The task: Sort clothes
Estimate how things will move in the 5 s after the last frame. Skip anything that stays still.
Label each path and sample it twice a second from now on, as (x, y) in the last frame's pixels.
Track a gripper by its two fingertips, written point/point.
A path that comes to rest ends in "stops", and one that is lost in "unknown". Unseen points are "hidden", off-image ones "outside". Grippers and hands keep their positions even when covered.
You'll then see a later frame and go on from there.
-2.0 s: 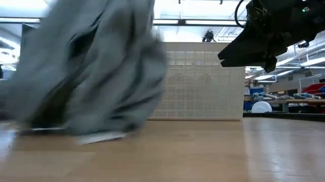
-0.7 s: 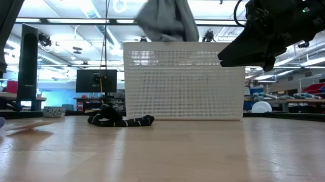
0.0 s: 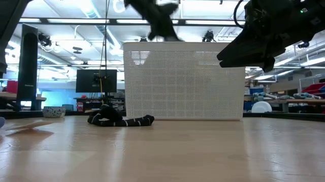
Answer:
purple socks with tag: (2, 124) (2, 124) (2, 124) (2, 124) (2, 124) (2, 124) (1, 126) (16, 83) hidden (156, 10) (157, 35)
robot's left gripper: (178, 40)/(178, 40) (163, 79)/(167, 76) (161, 30)/(164, 22) outside outside (37, 72)/(20, 55) outside (24, 65)/(24, 64) outside outside (157, 23)/(158, 22)
robot's right gripper: (218, 58)/(220, 65) (218, 58)/(220, 65) (218, 58)/(220, 65) (217, 56)/(219, 63) (216, 59)/(218, 66) (212, 72)/(215, 78) (211, 72)/(214, 78) (210, 72)/(213, 78) (209, 69)/(212, 76) stops

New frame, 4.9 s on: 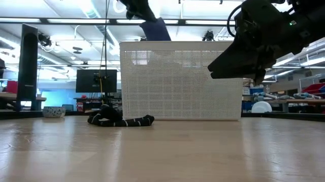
black striped socks: (119, 118) (119, 118) (119, 118) (116, 118) (113, 118) (129, 87) (144, 25) (163, 27) hidden hidden hidden
robot's left gripper: (155, 22)/(156, 21) (146, 22)/(147, 19) (122, 13)/(121, 7) (92, 34)/(90, 28) (92, 55)/(90, 49) (90, 65)/(88, 59) (89, 58)/(86, 53) (86, 50)/(82, 45) (83, 47)/(78, 41) (83, 45)/(78, 39) (84, 42)/(79, 36)
robot's right gripper: (209, 69)/(211, 76) (207, 62)/(208, 70) (197, 57)/(198, 65) (131, 81)/(136, 83) (104, 132)/(108, 132) (125, 86)/(125, 86) (138, 16)/(138, 16) (159, 16)/(159, 17) (174, 48)/(175, 48) (178, 52)/(178, 53) (193, 34)/(196, 38)

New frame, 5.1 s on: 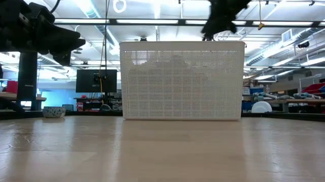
robot's right gripper: (201, 32)/(203, 36) (238, 21)/(238, 27) (261, 73)/(261, 76) (261, 74)/(256, 79) (264, 46)/(258, 51) (257, 46)/(253, 49) (250, 49)/(249, 52) (250, 47)/(249, 50) stops

